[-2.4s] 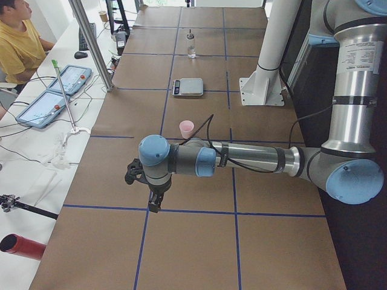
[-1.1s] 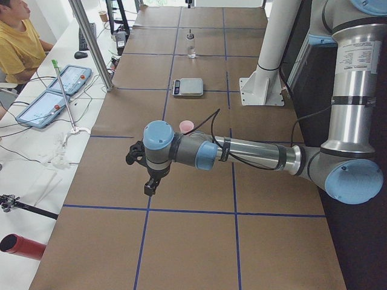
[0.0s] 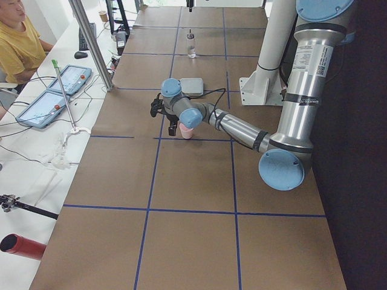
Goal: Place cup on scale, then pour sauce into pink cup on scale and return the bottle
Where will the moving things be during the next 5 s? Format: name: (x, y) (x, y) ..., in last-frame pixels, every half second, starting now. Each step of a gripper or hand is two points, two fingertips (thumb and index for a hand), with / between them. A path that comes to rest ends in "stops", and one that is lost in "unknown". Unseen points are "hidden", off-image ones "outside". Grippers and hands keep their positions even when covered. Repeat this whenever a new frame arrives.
pink cup: (187, 129) (187, 129) (187, 129) (185, 121) (183, 114) (182, 101) (183, 83) (184, 74) (186, 77) (187, 79) (187, 80)
human hand on the left: outside outside outside outside outside outside outside (43, 49)/(47, 50) (35, 47)/(39, 45) (30, 45)/(35, 42) (37, 48)/(43, 47)
human hand on the right: outside outside outside outside outside outside outside (50, 47)/(52, 50) (50, 48)/(52, 50) (49, 48)/(51, 50) (46, 53)/(48, 56)
robot's left gripper: (174, 135)/(178, 120) (181, 136)/(184, 123) (182, 140)/(185, 127) (184, 139)/(186, 130) (186, 132)/(186, 132) (181, 100)/(181, 100) (186, 79)/(186, 79) (186, 80)/(186, 80) (189, 82)/(189, 81) (189, 83)/(189, 82) (190, 83)/(190, 78)
robot's right gripper: (193, 14)/(190, 9) (193, 14)/(191, 10) (193, 14)/(191, 10) (193, 14)/(191, 10) (193, 14)/(190, 10) (192, 16)/(189, 11) (192, 21)/(190, 17) (194, 25)/(192, 21) (195, 25)/(193, 22) (195, 26)/(193, 23) (198, 28)/(195, 26)

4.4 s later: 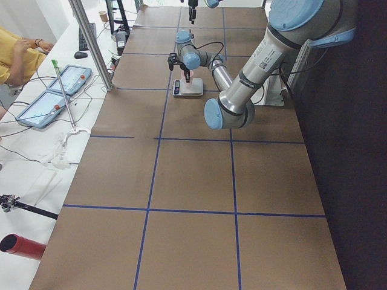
human hand on the left: (28, 44)/(33, 41) (36, 47)/(42, 46) (37, 47)/(42, 47) (36, 47)/(41, 47) (35, 47)/(40, 47) (34, 47)/(40, 46) (34, 47)/(39, 46) (33, 46)/(39, 46) (32, 46)/(38, 45) (30, 45)/(35, 46) (27, 44)/(32, 46)
human hand on the right: (49, 48)/(52, 50) (46, 52)/(48, 55) (45, 53)/(47, 56) (44, 53)/(46, 57) (45, 53)/(46, 57) (45, 53)/(46, 57) (44, 53)/(46, 57) (44, 53)/(46, 57) (43, 52)/(44, 56) (39, 50)/(38, 51) (35, 48)/(33, 47)
robot's left gripper: (189, 83)/(189, 82) (190, 84)/(190, 80) (192, 78)/(191, 74) (189, 78)/(189, 73) (187, 78)/(187, 74) (181, 83)/(181, 78) (172, 94)/(173, 88) (170, 101)/(171, 95) stops
robot's right gripper: (195, 26)/(193, 23) (197, 27)/(195, 25) (201, 32)/(199, 30) (207, 41)/(205, 39) (206, 46)/(204, 42) (204, 47)/(203, 42) (202, 46)/(201, 40) (202, 46)/(201, 40) (200, 49)/(199, 43) stops

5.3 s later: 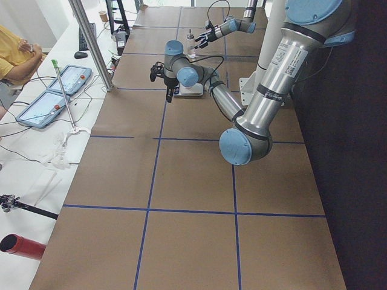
human hand on the left: (25, 44)/(30, 47) (26, 44)/(30, 47) (26, 44)/(29, 48) (26, 45)/(29, 49) (28, 45)/(32, 49) (26, 44)/(31, 45) (11, 46)/(11, 44) (3, 47)/(0, 42) (3, 45)/(0, 40) (3, 43)/(2, 37) (3, 37)/(9, 31)
human hand on the right: (33, 47)/(30, 45) (32, 45)/(28, 43) (30, 45)/(27, 42) (33, 47)/(28, 45) (39, 49)/(37, 50) (45, 43)/(50, 45) outside outside outside outside outside
robot's left gripper: (170, 103)/(171, 97) (170, 102)/(171, 96) (170, 102)/(171, 96) (170, 102)/(171, 96) (171, 101)/(173, 95) (171, 100)/(173, 94) (172, 99)/(173, 93) (172, 99)/(174, 93) (171, 102)/(174, 96) (167, 110)/(170, 104) (166, 111)/(170, 105)
robot's right gripper: (196, 49)/(197, 42) (194, 51)/(195, 45) (192, 50)/(193, 43) (190, 50)/(192, 43) (190, 50)/(191, 44) (189, 50)/(190, 45) (187, 47)/(187, 42) (187, 45)/(186, 39) (185, 53)/(184, 45) (185, 56)/(183, 47) (188, 56)/(185, 47)

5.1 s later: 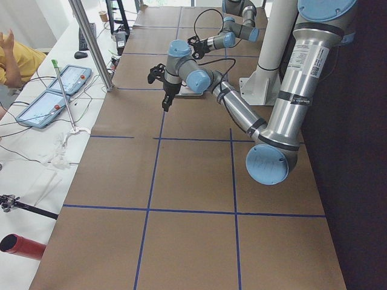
human hand on the left: (3, 36)/(10, 30) (4, 36)/(11, 30) (4, 37)/(9, 31) (4, 37)/(6, 32) (5, 38)/(3, 33) stops
robot's right gripper: (188, 56)/(185, 47) (187, 57)/(184, 48) (186, 57)/(182, 49) (184, 56)/(181, 49) (184, 55)/(180, 49) (183, 53)/(179, 48) (183, 52)/(178, 48) (182, 52)/(178, 47) (182, 51)/(178, 45) (182, 52)/(179, 44) (185, 55)/(183, 45)

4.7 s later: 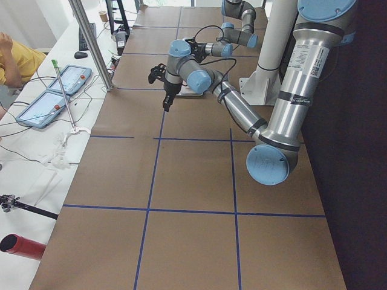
human hand on the left: (5, 38)/(3, 33) (5, 38)/(3, 33) (5, 39)/(3, 34) (5, 41)/(2, 37) stops
robot's right gripper: (184, 53)/(181, 45) (186, 55)/(185, 46) (185, 55)/(186, 47) (186, 50)/(188, 45) (188, 49)/(190, 45) stops

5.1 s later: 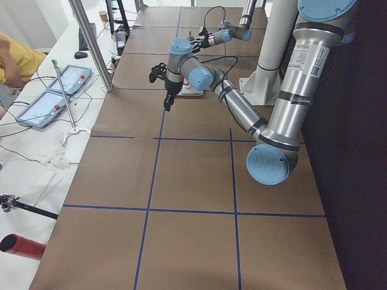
robot's left gripper: (168, 111)/(171, 105) (168, 111)/(171, 104) (168, 110)/(172, 103) (168, 110)/(172, 104) (168, 112)/(172, 105) (169, 122)/(173, 115) (159, 138)/(164, 131) (150, 158)/(156, 148) (147, 176)/(157, 158) (155, 187)/(162, 168) (152, 186)/(159, 167)
robot's right gripper: (189, 52)/(191, 46) (190, 52)/(193, 45) (196, 52)/(198, 45) (201, 50)/(202, 43) (207, 45)/(207, 38) (206, 41)/(205, 34) (201, 31)/(199, 24) (193, 16)/(191, 10) (191, 12)/(189, 6) stops

